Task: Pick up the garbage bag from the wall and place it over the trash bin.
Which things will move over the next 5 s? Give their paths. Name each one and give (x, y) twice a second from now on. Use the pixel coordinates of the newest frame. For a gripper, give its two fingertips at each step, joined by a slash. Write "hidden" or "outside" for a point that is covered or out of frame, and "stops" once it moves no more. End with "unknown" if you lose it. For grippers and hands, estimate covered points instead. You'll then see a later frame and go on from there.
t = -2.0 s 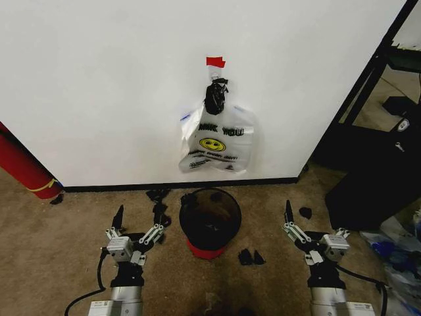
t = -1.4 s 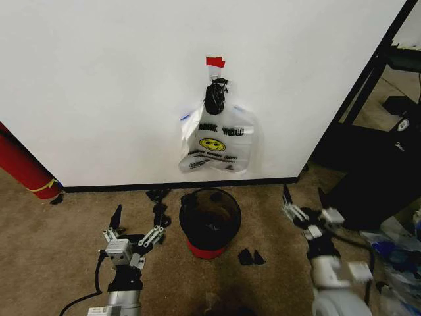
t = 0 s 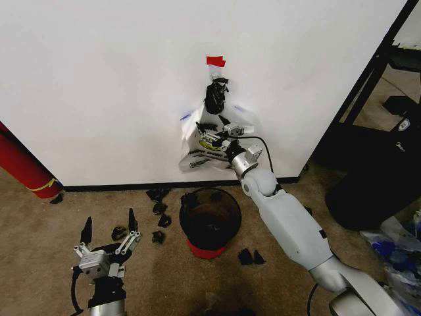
robot's left gripper: (90, 218)/(128, 209) (86, 218)/(125, 208) (86, 217)/(125, 208) (91, 217)/(129, 208) (93, 216)/(131, 208) (95, 217)/(132, 209) (92, 218)/(130, 210) (93, 215)/(131, 207) (98, 214)/(135, 207) (104, 211)/(141, 205) (107, 209)/(144, 205)
robot's right gripper: (218, 117)/(198, 123) (220, 112)/(201, 118) (214, 111)/(198, 116) (219, 118)/(207, 122) (223, 112)/(204, 118) (216, 113)/(207, 115) (215, 112)/(215, 113) (216, 117)/(216, 117) (218, 132)/(218, 132) (225, 149)/(225, 149) (228, 163)/(228, 163)

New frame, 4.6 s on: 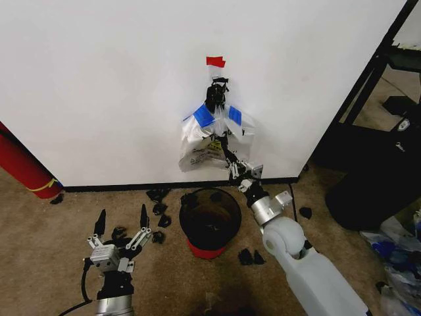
translucent plastic bag with blue handles: (218, 134) (222, 135) (226, 138) (232, 145) (236, 154) (238, 161) (228, 159) (223, 157) (224, 157) stops
robot's left gripper: (105, 211)/(142, 205) (109, 209)/(145, 205) (112, 209)/(148, 205) (115, 207)/(150, 204) (117, 204)/(152, 202) (118, 206)/(153, 203) (125, 195)/(159, 195) (161, 172)/(189, 172) (193, 159)/(218, 156) (202, 151)/(225, 143) (205, 147)/(221, 142)
robot's right gripper: (225, 152)/(225, 152) (229, 168)/(229, 168) (235, 186)/(235, 186) (244, 207)/(244, 207) (258, 221)/(258, 221) (262, 234)/(262, 234) (255, 214)/(255, 214) (246, 200)/(246, 200) (249, 200)/(248, 200) (255, 200)/(255, 200) (256, 199)/(256, 199)

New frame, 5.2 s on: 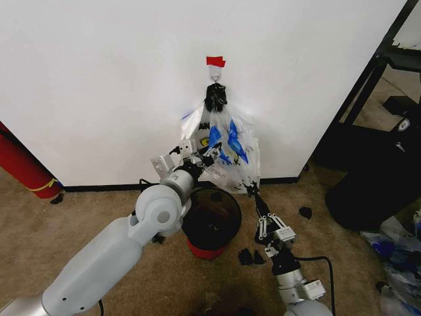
translucent plastic bag with blue handles: (227, 156) (224, 157) (216, 157) (213, 156) (214, 156) (213, 155) (213, 155) (213, 156) (220, 156) (225, 159) (227, 169)
robot's left gripper: (209, 147)/(220, 144) (211, 145)/(211, 145) (208, 143)/(208, 143) (205, 146)/(205, 146) (208, 146)/(208, 146) (207, 147)/(207, 147) (206, 149)/(206, 149) (202, 149)/(202, 149) (197, 156)/(197, 156) (198, 165)/(198, 165) (193, 173)/(193, 173)
robot's right gripper: (257, 199)/(256, 199) (257, 199)/(257, 199) (262, 204)/(262, 204) (294, 197)/(280, 201) (271, 152)/(247, 167) (242, 144)/(220, 160) (228, 142)/(215, 151) (225, 151)/(224, 152) (240, 154)/(240, 154) (259, 166)/(259, 166) (263, 180)/(263, 180)

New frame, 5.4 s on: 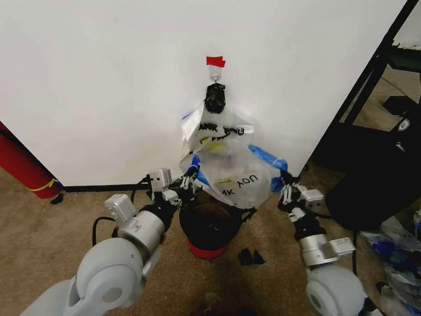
translucent plastic bag with blue handles: (233, 172) (232, 167) (225, 177) (218, 187) (212, 196) (212, 203) (212, 211) (212, 216) (212, 221) (211, 227) (210, 229)
robot's left gripper: (198, 166)/(198, 166) (187, 163)/(187, 163) (167, 147)/(167, 147) (176, 171)/(177, 171) (178, 187)/(179, 187) (180, 205)/(180, 205) (177, 218)/(177, 218) (173, 226)/(173, 226) (169, 238)/(169, 238) (168, 244)/(168, 244) (166, 237)/(166, 237)
robot's right gripper: (283, 167)/(283, 167) (285, 155)/(285, 155) (287, 146)/(287, 146) (260, 175)/(259, 175) (247, 191)/(247, 191) (247, 204)/(247, 204) (251, 219)/(251, 219) (256, 226)/(256, 226) (255, 228)/(255, 228) (254, 229)/(254, 229) (252, 216)/(252, 216)

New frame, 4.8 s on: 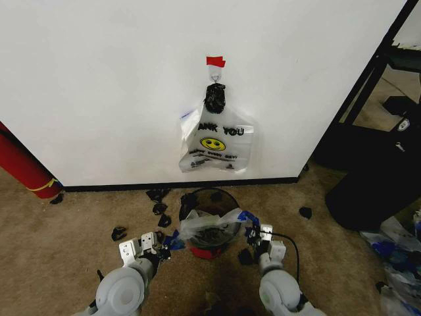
translucent plastic bag with blue handles: (210, 229) (210, 229) (211, 228) (211, 229) (211, 229) (211, 229) (211, 229) (211, 229) (211, 229) (212, 226) (212, 221)
black and red trash bin: (210, 222) (210, 222) (210, 222) (210, 222) (210, 222) (210, 222) (210, 222) (210, 222) (210, 222) (209, 218) (209, 212)
robot's left gripper: (168, 244)/(168, 244) (170, 238)/(170, 238) (166, 240)/(175, 239) (158, 253)/(183, 251) (153, 254)/(182, 252) (169, 200)/(196, 204) (174, 195)/(197, 205) (185, 185)/(205, 195) (188, 189)/(203, 199) (191, 191)/(198, 194) (193, 191)/(194, 191)
robot's right gripper: (253, 224)/(253, 224) (247, 213)/(247, 213) (254, 222)/(252, 222) (264, 223)/(251, 225) (283, 225)/(259, 228) (311, 226)/(280, 229) (332, 249)/(294, 248) (342, 253)/(303, 250) (344, 254)/(305, 250) stops

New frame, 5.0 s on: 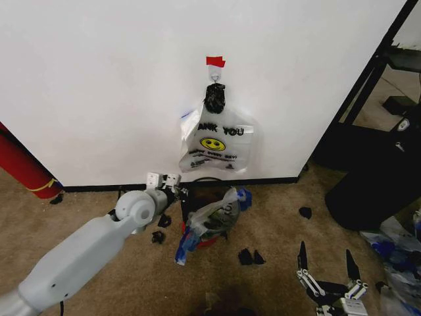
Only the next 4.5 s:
black and red trash bin: (209, 212) (202, 215) (200, 214) (198, 219) stops
robot's left gripper: (193, 191)/(194, 191) (176, 207)/(177, 207) (172, 211)/(173, 210) (166, 215)/(171, 212) (150, 201)/(169, 194) (153, 180)/(182, 181) (155, 178)/(185, 181) (156, 182)/(185, 186) (157, 186)/(185, 188) (156, 187)/(185, 190)
robot's right gripper: (344, 252)/(305, 247) (335, 243)/(298, 239) (330, 235)/(293, 233) (328, 233)/(291, 231) (314, 222)/(280, 223) (289, 216)/(261, 215) (252, 213)/(227, 213) (243, 219)/(218, 215) (237, 217)/(214, 211) (231, 221)/(211, 215)

